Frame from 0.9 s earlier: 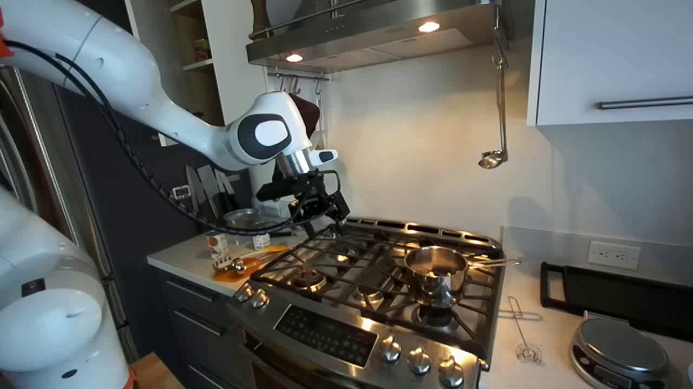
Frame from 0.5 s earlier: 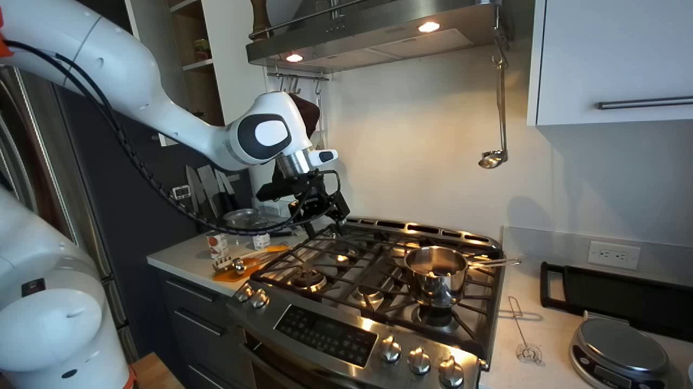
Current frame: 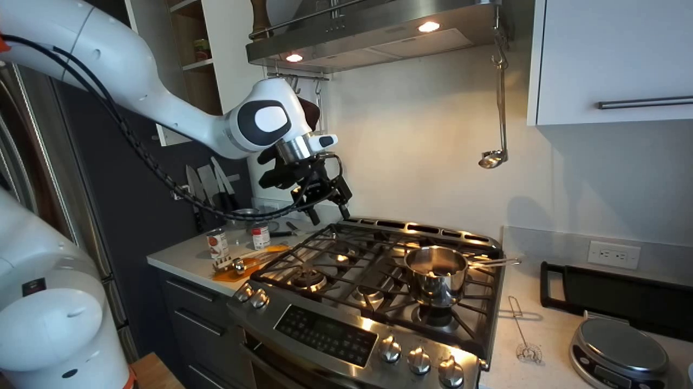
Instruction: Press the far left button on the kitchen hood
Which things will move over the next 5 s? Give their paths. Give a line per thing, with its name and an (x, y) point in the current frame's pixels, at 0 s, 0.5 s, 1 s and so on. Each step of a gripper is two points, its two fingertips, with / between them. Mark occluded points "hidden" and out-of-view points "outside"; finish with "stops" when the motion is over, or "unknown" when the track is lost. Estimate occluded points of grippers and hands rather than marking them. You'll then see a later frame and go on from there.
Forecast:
gripper: (347, 219)/(319, 225) (342, 186)/(315, 193) (325, 169)/(298, 175) (327, 160)/(300, 168) (330, 94)/(305, 107) (314, 37)/(302, 45) (309, 43)/(309, 43) (311, 33)/(310, 33) (314, 26)/(314, 26) (319, 26)/(319, 27) (324, 28)/(324, 28)

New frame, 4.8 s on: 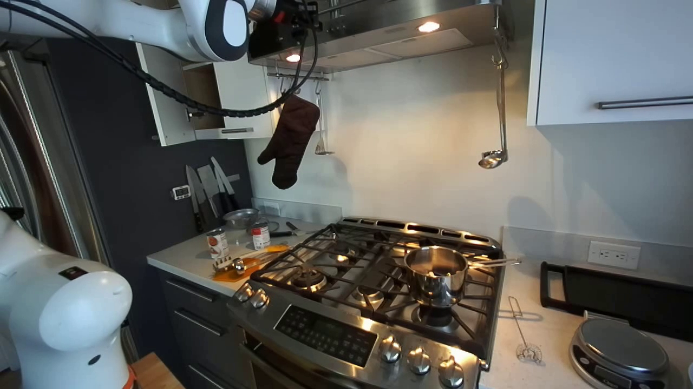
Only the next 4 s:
gripper: (322, 28)/(322, 28) (326, 30)/(326, 30) (325, 30)/(325, 30) (326, 30)/(326, 30) (326, 31)/(326, 31) (307, 42)/(306, 42) (293, 80)/(284, 81) (288, 135)/(265, 133) (285, 169)/(261, 165)

